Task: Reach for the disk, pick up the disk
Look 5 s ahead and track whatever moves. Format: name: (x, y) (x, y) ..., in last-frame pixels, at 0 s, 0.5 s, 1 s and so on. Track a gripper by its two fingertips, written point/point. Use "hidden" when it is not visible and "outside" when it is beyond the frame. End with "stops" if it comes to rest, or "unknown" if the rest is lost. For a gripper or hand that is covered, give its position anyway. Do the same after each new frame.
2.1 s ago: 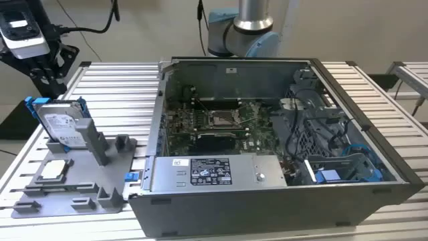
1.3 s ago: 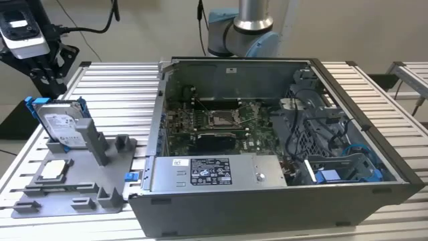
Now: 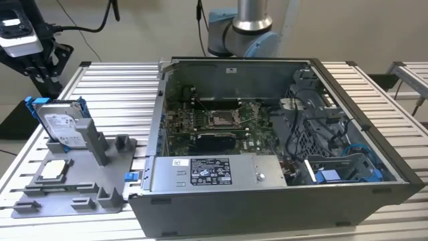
gripper: (59, 90)/(59, 90) (50, 90)/(50, 90) (45, 90)/(45, 90) (41, 91)/(41, 91) stops

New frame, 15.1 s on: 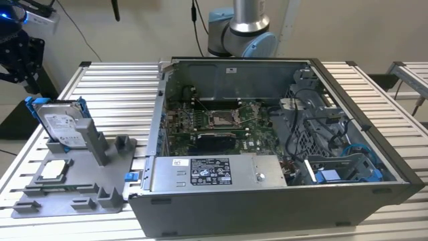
gripper: (37, 91)/(37, 91) (40, 92)/(40, 92) (41, 93)/(41, 93) (52, 76)/(21, 101) (52, 76)/(21, 101) (52, 76)/(21, 101) (50, 77)/(20, 101) (51, 78)/(22, 103) (52, 80)/(25, 105) (53, 82)/(27, 107) (54, 84)/(30, 109)

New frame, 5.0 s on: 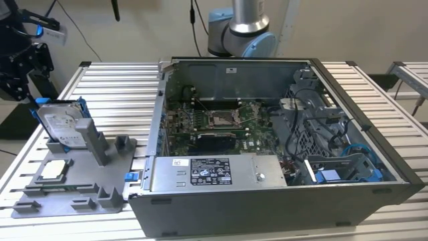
gripper: (54, 84)/(30, 109) (56, 86)/(32, 111) (57, 87)/(34, 113) (59, 89)/(37, 115) (60, 92)/(39, 118) (61, 94)/(41, 120) (63, 96)/(44, 123) (64, 99)/(46, 125) (64, 102)/(46, 128) (66, 104)/(49, 130) (66, 104)/(49, 131)

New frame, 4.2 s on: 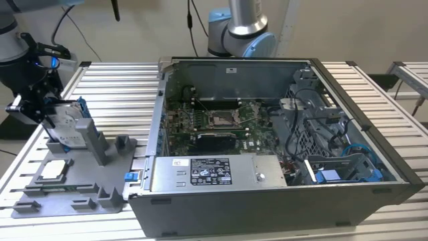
gripper: (65, 103)/(47, 129) (66, 104)/(49, 131) (66, 104)/(49, 131) (61, 120)/(61, 120) stops

